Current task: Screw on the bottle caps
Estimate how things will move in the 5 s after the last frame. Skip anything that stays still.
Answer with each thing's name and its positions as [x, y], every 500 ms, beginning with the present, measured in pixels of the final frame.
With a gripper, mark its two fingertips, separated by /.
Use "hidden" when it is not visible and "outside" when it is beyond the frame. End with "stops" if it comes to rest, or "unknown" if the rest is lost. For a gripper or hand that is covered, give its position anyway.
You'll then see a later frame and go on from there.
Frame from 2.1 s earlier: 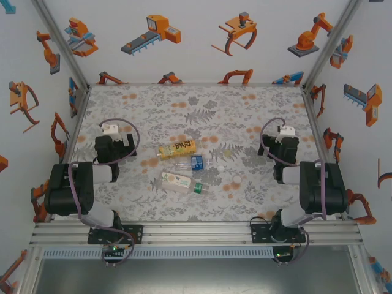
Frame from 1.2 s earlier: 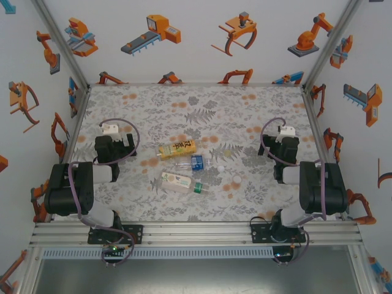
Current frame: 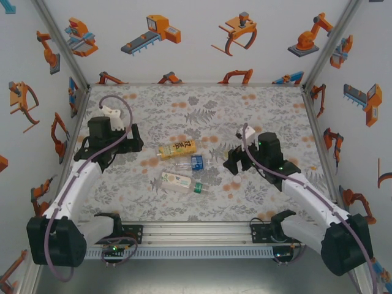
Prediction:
clear bottle with green neck label: [181, 183] [181, 183] [181, 183] [181, 184] [182, 185] [184, 186] [192, 186] stops
robot's left gripper: [121, 134]/[141, 133] [123, 138]/[144, 138] [126, 137]/[146, 138] [126, 138]/[147, 139] [127, 140]/[148, 142] [153, 136]/[168, 146] [186, 164]/[193, 179] [200, 176]/[205, 189] [205, 179]/[209, 190] stops
robot's right gripper: [224, 155]/[235, 146] [199, 182]/[205, 168] [187, 191]/[192, 177] [185, 190]/[188, 179] [185, 191]/[187, 182] [197, 192]/[197, 181] [207, 186]/[204, 176] [207, 187]/[202, 178] [206, 187]/[202, 179] [206, 186]/[201, 178] [205, 187]/[200, 174]

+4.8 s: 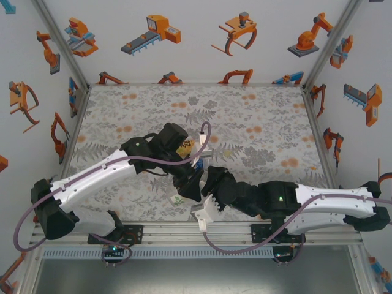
clear bottle with green neck label: [192, 188] [187, 185] [186, 178] [192, 165] [191, 157] [192, 140] [198, 138] [201, 138] stops
robot's left gripper: [205, 182]/[208, 190] [196, 177]/[200, 186] [187, 167]/[192, 177] [199, 158]/[201, 170] [197, 148]/[199, 160] [201, 133]/[201, 143] [206, 127]/[204, 137] [210, 131]/[209, 142] [213, 131]/[211, 143] [218, 137]/[216, 147] [217, 137]/[216, 146]
robot's right gripper: [206, 186]/[201, 178] [209, 183]/[208, 165] [225, 164]/[242, 151] [211, 163]/[225, 148] [207, 123]/[215, 114] [204, 112]/[207, 103] [204, 110]/[206, 102] [205, 109]/[207, 104] [205, 114]/[206, 109] [206, 116]/[208, 110] [206, 118]/[210, 110]

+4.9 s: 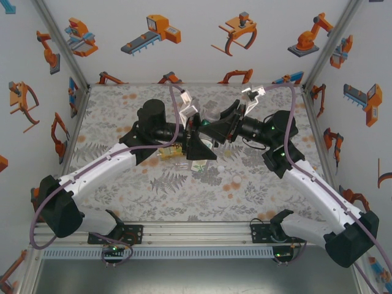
clear bottle with green neck label: [204, 141] [194, 140] [182, 146] [173, 149] [168, 153] [168, 153] [168, 153] [168, 154] [164, 154] [160, 155] [157, 157]
translucent bottle cap: [237, 179] [237, 179] [237, 179] [237, 179] [237, 179] [237, 179] [235, 181] [223, 189] [216, 195] [212, 198] [212, 197]
robot's left gripper: [218, 138]/[216, 147] [205, 132]/[207, 140] [188, 136]/[194, 144] [178, 139]/[186, 146] [173, 144]/[183, 147] [173, 145]/[183, 148] [173, 145]/[183, 148] [174, 145]/[184, 148] [173, 144]/[183, 147] [164, 145]/[174, 148] [161, 148]/[172, 151]
robot's right gripper: [206, 116]/[208, 110] [212, 119]/[220, 112] [226, 133]/[238, 132] [234, 161]/[246, 162] [233, 166]/[245, 167] [234, 170]/[244, 171] [234, 170]/[242, 170] [213, 181]/[222, 180] [206, 189]/[215, 188] [204, 188]/[215, 187] [204, 185]/[216, 184]

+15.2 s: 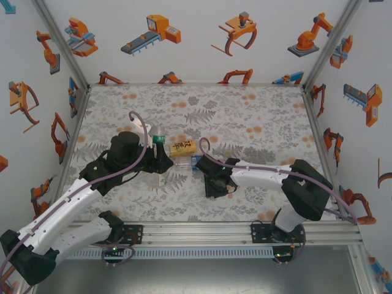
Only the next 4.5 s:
clear bottle with green neck label: [158, 159] [158, 159] [159, 158] [159, 157] [157, 157] [156, 157] [156, 158] [156, 158] [158, 160] [162, 166]
translucent bottle cap: [212, 196] [207, 193] [208, 192] [208, 192] [208, 192] [208, 192] [208, 192] [207, 192] [207, 191] [208, 183]
robot's left gripper: [161, 149]/[171, 152] [161, 150]/[172, 152] [162, 149]/[173, 151] [162, 147]/[172, 150] [158, 146]/[169, 149] [159, 147]/[170, 150] [160, 148]/[170, 150] [160, 147]/[171, 150] [160, 148]/[171, 151] [171, 154]/[179, 162]
robot's right gripper: [208, 187]/[214, 187] [202, 182]/[205, 183] [216, 183]/[224, 186] [211, 176]/[222, 176] [204, 179]/[215, 178] [202, 182]/[213, 181] [202, 182]/[211, 181] [202, 183]/[211, 181] [202, 183]/[210, 181] [201, 166]/[210, 164]

